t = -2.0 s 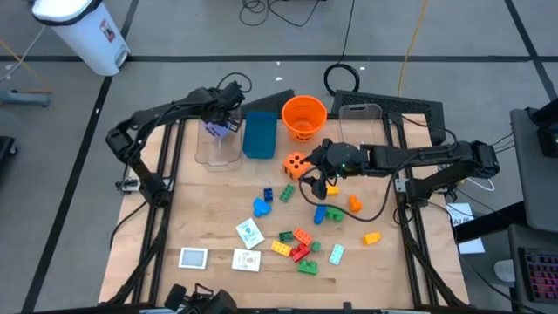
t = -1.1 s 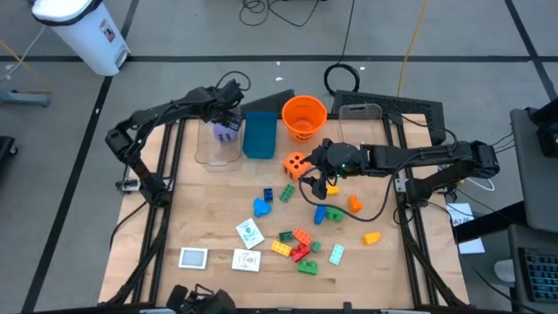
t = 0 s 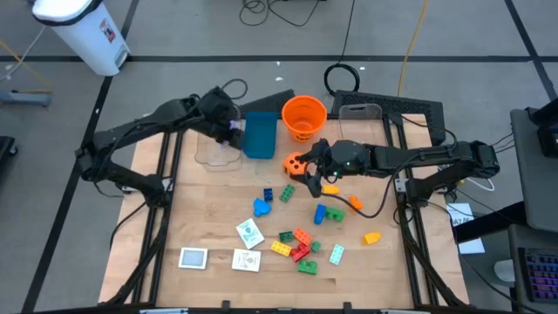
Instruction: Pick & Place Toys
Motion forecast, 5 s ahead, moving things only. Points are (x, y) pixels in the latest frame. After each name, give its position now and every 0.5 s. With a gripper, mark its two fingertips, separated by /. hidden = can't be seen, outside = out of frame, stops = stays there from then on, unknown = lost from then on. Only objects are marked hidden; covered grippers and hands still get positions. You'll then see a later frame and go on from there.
robot's left gripper: (241, 141)/(247, 144) (277, 157)/(279, 162) (285, 158)/(288, 163) (288, 159)/(290, 165) (288, 156)/(290, 162) (284, 153)/(287, 159) (277, 147)/(279, 153) (275, 154)/(277, 162) (275, 140)/(274, 146) (278, 139)/(276, 143) (278, 139)/(276, 142)
robot's right gripper: (290, 177)/(295, 162) (287, 186)/(288, 169) (285, 180)/(284, 163) (285, 178)/(285, 161) (285, 180)/(284, 163) (285, 184)/(284, 167) (286, 185)/(285, 169) (288, 190)/(287, 172) (288, 177)/(292, 158) (288, 169)/(294, 151) (288, 166)/(294, 148)

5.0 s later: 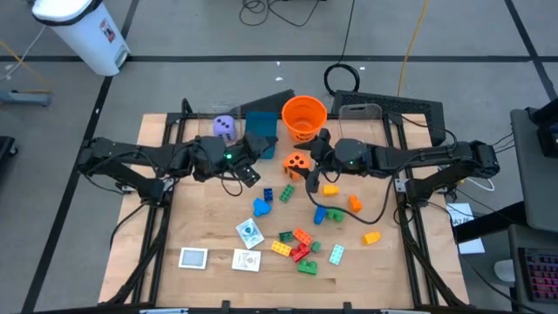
robot's left gripper: (278, 139)/(276, 142) (273, 125)/(277, 134) (269, 140)/(274, 146) (272, 149)/(276, 154) (272, 149)/(276, 154) (272, 149)/(276, 154) (276, 154)/(279, 160) (259, 178)/(262, 184) (255, 200)/(256, 208) (258, 201)/(258, 209) (259, 197)/(255, 212)
robot's right gripper: (288, 166)/(294, 148) (284, 163)/(289, 144) (286, 184)/(286, 163) (288, 167)/(288, 162) (290, 168)/(297, 142) (296, 158)/(298, 139) (293, 161)/(296, 141) (310, 186)/(313, 166) (316, 197)/(318, 177) (313, 197)/(316, 179) (312, 192)/(316, 175)

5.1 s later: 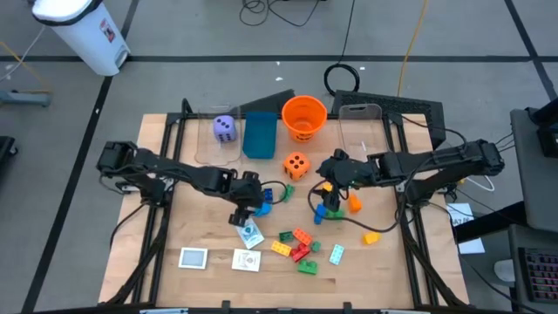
robot's left gripper: (259, 197)/(255, 212) (261, 201)/(256, 215) (261, 198)/(256, 211) (267, 188)/(262, 200) (265, 188)/(261, 198) (263, 189)/(260, 199) (262, 199)/(261, 206) (256, 207)/(256, 212) (252, 220)/(251, 225) (256, 222)/(256, 225) (262, 223)/(262, 224)

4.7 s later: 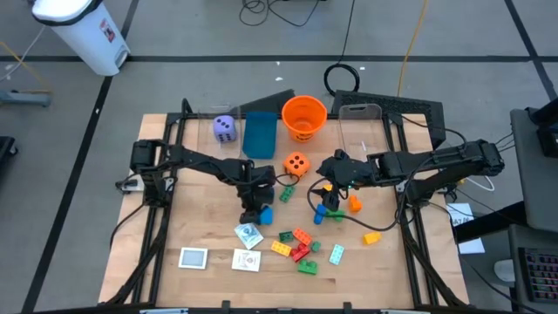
blue heart-shaped block: (264, 215) (271, 213) (284, 200) (298, 180) (302, 172) (303, 171) (303, 170) (304, 169) (306, 168) (311, 164) (312, 162)
robot's left gripper: (259, 224)/(258, 225) (265, 223)/(265, 224) (282, 213)/(281, 214) (296, 187)/(295, 189) (300, 184)/(299, 186) (302, 181)/(302, 183) (303, 181)/(303, 183) (303, 178)/(301, 186) (295, 155)/(293, 164) (287, 147)/(285, 155) (294, 161)/(292, 172)
robot's right gripper: (311, 191)/(317, 173) (311, 191)/(317, 173) (310, 191)/(316, 174) (296, 185)/(301, 173) (299, 176)/(299, 170) (303, 173)/(302, 170) (303, 173)/(302, 170) (303, 172)/(302, 170) (306, 171)/(305, 168) (312, 168)/(310, 164) (313, 167)/(311, 163)

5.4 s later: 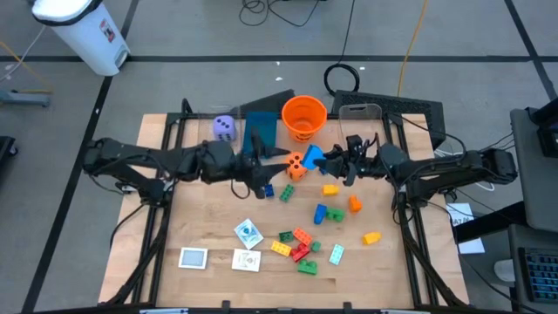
blue heart-shaped block: (313, 157) (319, 147) (325, 138) (331, 121) (339, 107) (349, 113) (355, 119) (352, 122) (349, 123) stops
robot's left gripper: (290, 152)/(291, 165) (285, 148)/(284, 156) (285, 148)/(283, 152) (277, 115)/(281, 126) (286, 144)/(285, 153) (283, 148)/(281, 155) (283, 140)/(283, 147) (281, 142)/(281, 150) stops
robot's right gripper: (313, 161)/(311, 157) (323, 149)/(320, 146) (326, 140)/(324, 138) (323, 125)/(324, 122) (339, 113)/(345, 110) (352, 123)/(359, 119) (354, 125)/(360, 122) (349, 125)/(355, 123) stops

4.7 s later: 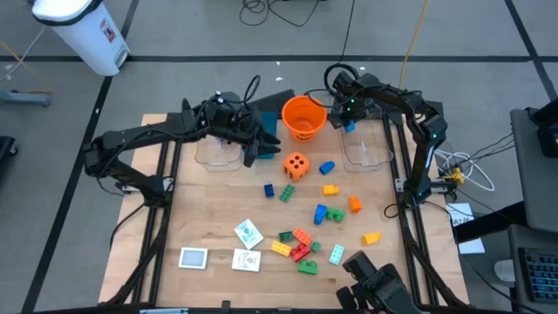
robot's left gripper: (280, 143)/(280, 150) (280, 143)/(280, 150) (282, 139)/(283, 146) (284, 134)/(284, 142) (284, 134)/(284, 142) (284, 134)/(284, 142) (284, 134)/(284, 142) (284, 134)/(284, 142) (284, 134)/(284, 142) (283, 140)/(282, 146) (271, 164)/(270, 172)
robot's right gripper: (347, 128)/(353, 125) (347, 127)/(355, 124) (348, 120)/(356, 117) (330, 99)/(337, 96) (313, 110)/(319, 105) (297, 133)/(302, 126) (289, 153)/(293, 144) (301, 181)/(304, 170) (337, 193)/(343, 185) (336, 198)/(341, 191) (356, 189)/(365, 183)

